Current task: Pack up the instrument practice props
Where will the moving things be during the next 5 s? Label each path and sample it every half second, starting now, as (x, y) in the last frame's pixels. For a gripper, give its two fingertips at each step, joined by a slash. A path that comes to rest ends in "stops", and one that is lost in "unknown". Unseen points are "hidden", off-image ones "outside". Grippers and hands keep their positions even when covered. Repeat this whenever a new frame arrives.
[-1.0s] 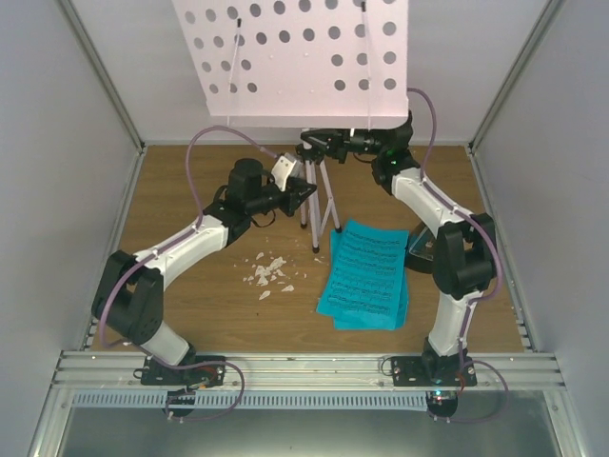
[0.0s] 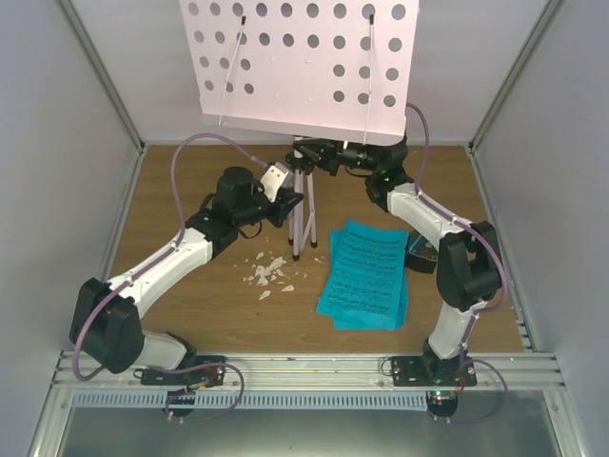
pink perforated music stand: (300, 105) (314, 114) (312, 132) (307, 163) (305, 180) (303, 197) (301, 214) (300, 216) stops
robot's left gripper: (297, 191)/(301, 194) (279, 208)/(282, 211) (267, 230)/(270, 232) (266, 242)/(269, 244) (266, 259)/(269, 260) (267, 265)/(271, 266) (269, 263)/(272, 264) (270, 263)/(273, 263) (269, 259)/(272, 259) (269, 241)/(269, 241) (260, 236)/(275, 238)
robot's right gripper: (294, 145)/(295, 140) (290, 156)/(291, 152) (285, 177)/(286, 176) (285, 194)/(286, 195) (283, 214)/(284, 216) (285, 225)/(287, 227) (287, 227)/(291, 230) (288, 227)/(295, 231) (289, 230)/(299, 235) (291, 229)/(301, 235) (305, 217)/(319, 218)

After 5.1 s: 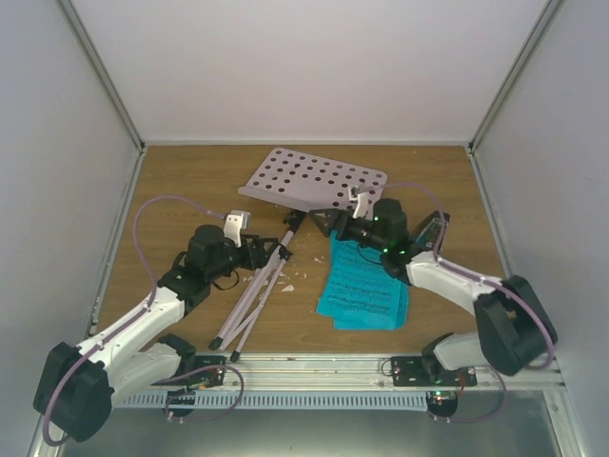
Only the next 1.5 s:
robot's left gripper: (257, 237)/(276, 240) (246, 229)/(274, 234) (155, 200)/(186, 190) (161, 232)/(194, 224)
robot's right gripper: (311, 213)/(326, 213) (358, 186)/(388, 181) (485, 168)/(522, 184) (478, 228)/(509, 249)

